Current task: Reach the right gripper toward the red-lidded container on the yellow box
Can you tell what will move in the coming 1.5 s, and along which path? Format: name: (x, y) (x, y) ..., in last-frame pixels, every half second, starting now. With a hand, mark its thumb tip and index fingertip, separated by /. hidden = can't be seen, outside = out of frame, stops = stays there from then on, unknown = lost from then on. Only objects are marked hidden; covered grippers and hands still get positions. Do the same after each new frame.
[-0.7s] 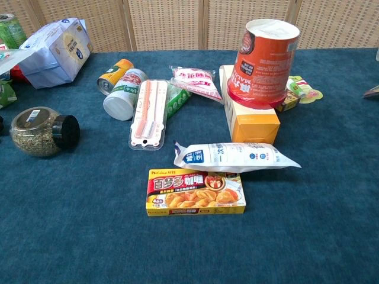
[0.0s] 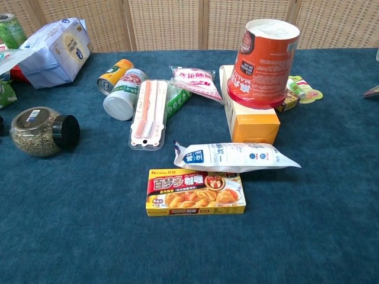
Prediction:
red-lidded noodle cup: (263, 64) (263, 64) (263, 64) (266, 72)
right robot hand: outside (324, 55)/(302, 5) (262, 69)/(239, 15) (248, 63)/(240, 39)

